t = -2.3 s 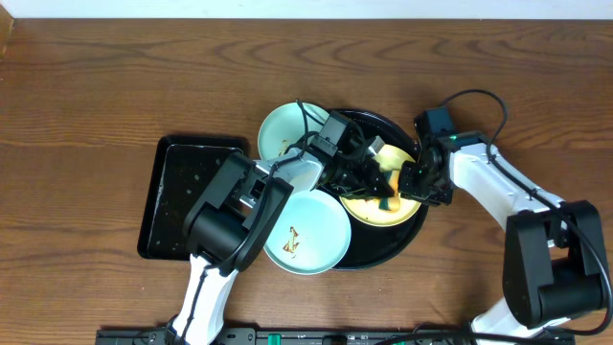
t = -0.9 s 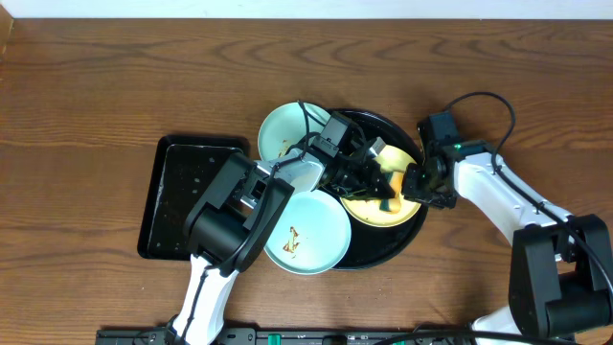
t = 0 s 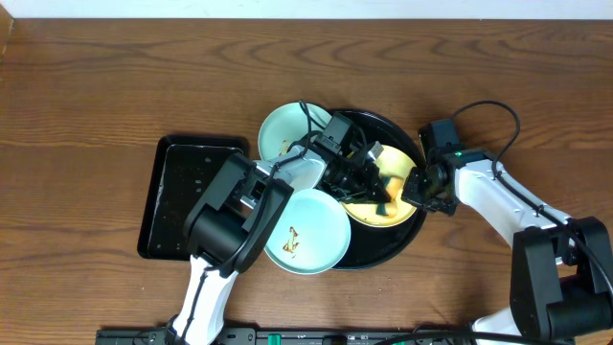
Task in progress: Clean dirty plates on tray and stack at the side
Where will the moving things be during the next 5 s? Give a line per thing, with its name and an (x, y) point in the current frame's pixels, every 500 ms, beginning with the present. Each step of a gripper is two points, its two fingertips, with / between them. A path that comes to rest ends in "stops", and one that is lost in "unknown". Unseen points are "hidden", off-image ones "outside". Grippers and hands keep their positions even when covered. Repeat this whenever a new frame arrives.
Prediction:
yellow and green sponge: (389, 196) (376, 191) (363, 187) (350, 183) (379, 188) (373, 187) (378, 187) (388, 186) (392, 186) (375, 183) (366, 182)
robot's left gripper: (399, 196)/(400, 196) (394, 196)/(396, 196) (381, 181)/(383, 181) (362, 174)/(364, 175) (388, 177)/(389, 178) (388, 185)/(389, 185) (365, 171)/(367, 172) (394, 178)/(396, 178) (407, 183)/(408, 184) (390, 181)/(391, 181) (360, 173)/(362, 173)

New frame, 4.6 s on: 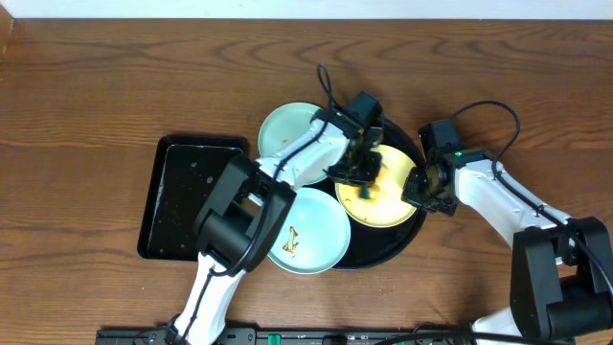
yellow plate: (377, 186) (377, 186) (377, 186) (377, 186) (377, 186) (377, 186) (377, 186) (377, 186) (377, 186) (379, 182) (384, 171)
yellow and green sponge: (372, 183) (364, 181) (356, 180) (353, 179) (352, 181) (351, 182) (352, 182) (353, 179) (354, 176) (345, 171) (321, 162)
robot's left gripper: (380, 178)/(382, 179) (359, 173)/(360, 173) (356, 169)/(365, 171) (365, 156)/(384, 161) (364, 168)/(386, 175) (355, 171)/(381, 178) (362, 168)/(380, 174) (367, 174)/(376, 177) (372, 176)/(373, 176) (372, 158)/(373, 159) (324, 141)/(326, 141)
robot's right gripper: (418, 202)/(418, 202) (418, 202)/(418, 202) (418, 202)/(418, 202) (418, 202)/(418, 202) (418, 202)/(418, 202) (418, 203)/(418, 203) (418, 203)/(418, 203) (418, 203)/(418, 203) (418, 203)/(418, 203) (418, 202)/(418, 202) (427, 190)/(427, 190)

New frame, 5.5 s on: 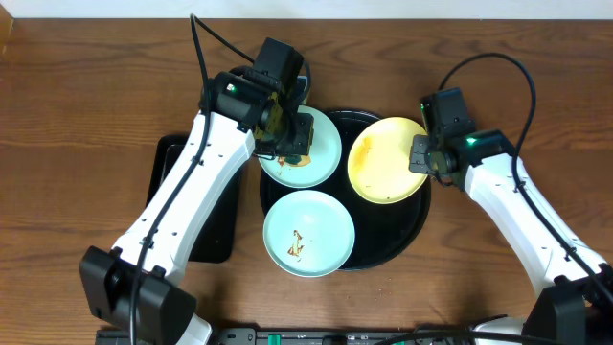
yellow plate: (389, 160) (407, 155) (431, 147) (441, 134) (439, 129) (456, 143) (502, 159) (517, 169) (506, 168) stops
yellow and green sponge: (297, 153) (295, 150) (292, 146) (285, 142) (283, 141) (283, 141) (283, 141) (283, 141) (281, 142) (272, 141) (237, 141)
robot's left gripper: (312, 134)/(314, 134) (308, 131)/(311, 131) (304, 126)/(306, 126) (300, 122)/(303, 122) (293, 119)/(296, 119) (293, 119)/(295, 120) (293, 120)/(295, 120) (293, 121)/(295, 121) (291, 123)/(295, 124) (280, 119)/(284, 119) (244, 120)/(247, 119)
robot's right gripper: (432, 156)/(432, 156) (439, 151)/(439, 151) (477, 132)/(477, 132) (467, 117)/(467, 117) (456, 113)/(456, 113) (464, 120)/(464, 120) (554, 157)/(554, 157) (566, 176)/(566, 176) (535, 176)/(561, 189) (480, 142)/(507, 151) (362, 186)/(381, 185)

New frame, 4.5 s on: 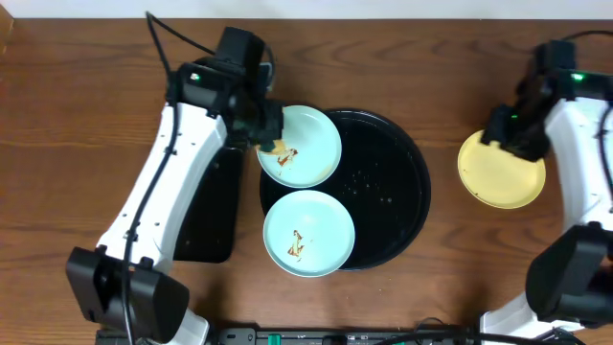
mint green plate: (308, 234) (308, 234) (308, 234) (290, 229) (293, 233) (324, 214) (353, 198) (369, 187) (365, 168) (359, 164) (356, 162)
mint green plate: (299, 147) (299, 147) (299, 147) (299, 146) (299, 146) (295, 181) (294, 213) (303, 225) stops
yellow and green sponge: (272, 141) (237, 141) (237, 143) (237, 144) (237, 145) (237, 145) (238, 145) (239, 144) (241, 141) (251, 141) (293, 144)
round black tray: (346, 189) (346, 189) (346, 189) (344, 189) (344, 189) (340, 188) (337, 187) stops
robot's left gripper: (280, 119)/(284, 119) (244, 120)/(247, 119) (243, 121)/(247, 121) (243, 123)/(247, 122) (243, 123)/(247, 123) (244, 124)/(248, 123) (244, 124)/(248, 123) (245, 124)/(248, 123) (248, 123)/(252, 122) (248, 124)/(254, 123) (266, 127)/(268, 127)
robot's right gripper: (480, 142)/(507, 151) (362, 186)/(381, 185) (344, 221)/(358, 221) (330, 229)/(334, 229) (336, 230)/(336, 230) (360, 225)/(360, 225) (400, 206)/(400, 206) (414, 197)/(414, 197) (401, 179)/(403, 180) (378, 171)/(408, 184) (388, 172)/(388, 172)

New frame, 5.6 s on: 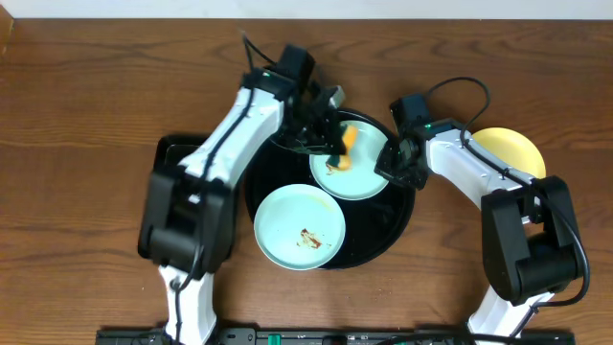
mint green plate: (351, 160) (352, 161) (353, 162) (353, 162) (353, 162) (353, 162) (353, 162) (347, 165) (349, 169) (355, 172) (357, 172)
mint green plate: (300, 226) (298, 225) (297, 224) (297, 224) (297, 224) (297, 224) (297, 224) (291, 228) (295, 234) (300, 239) (301, 240)
yellow and green sponge: (343, 148) (356, 151) (353, 165) (328, 171) (355, 174) (367, 184) (330, 160) (320, 159) (304, 150) (293, 142) (293, 143)
round black tray: (330, 188) (330, 188) (330, 188) (330, 188) (330, 188) (330, 188) (330, 188) (325, 191) (327, 196) (332, 200) (332, 200)
robot's left gripper: (355, 142)/(357, 142) (368, 147)/(369, 147) (365, 160)/(366, 160) (337, 161)/(339, 161) (366, 170)/(368, 171) (377, 179)/(379, 179) (342, 148)/(344, 149) (325, 149)/(327, 149) (306, 131)/(308, 132) stops
robot's right gripper: (389, 178)/(389, 178) (390, 180)/(390, 180) (390, 183)/(390, 183) (390, 183)/(390, 183) (390, 184)/(390, 184) (391, 184)/(391, 184) (391, 185)/(391, 185) (385, 187)/(385, 187) (385, 190)/(385, 190) (403, 178)/(403, 178) (399, 164)/(417, 168)

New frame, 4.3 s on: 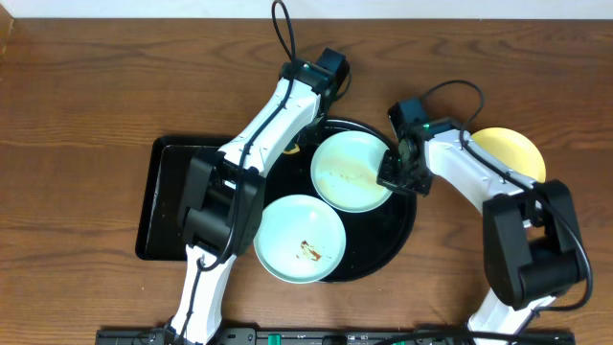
mint green plate: (353, 172) (357, 172) (357, 172) (354, 172) (343, 169) (343, 169) (344, 169) (345, 169) (345, 169) (345, 169) (338, 167)
yellow and green sponge: (293, 142) (293, 143) (292, 144) (291, 145) (291, 148) (274, 138) (222, 111) (208, 111) (208, 113) stops
robot's left gripper: (301, 127)/(303, 127) (303, 128)/(305, 129) (301, 129)/(304, 130) (300, 131)/(303, 132) (303, 134)/(308, 135) (290, 126)/(292, 127) (216, 82)/(219, 82) (210, 85)/(219, 84) (210, 89)/(220, 87) stops
robot's right gripper: (391, 189)/(391, 189) (408, 154)/(409, 154) (389, 175)/(411, 181) (376, 184)/(398, 191) (383, 178)/(383, 178) (385, 179)/(385, 179) (387, 176)/(387, 176) (390, 157)/(415, 166) (370, 166)/(389, 174) (364, 194)/(389, 207) (367, 186)/(367, 186)

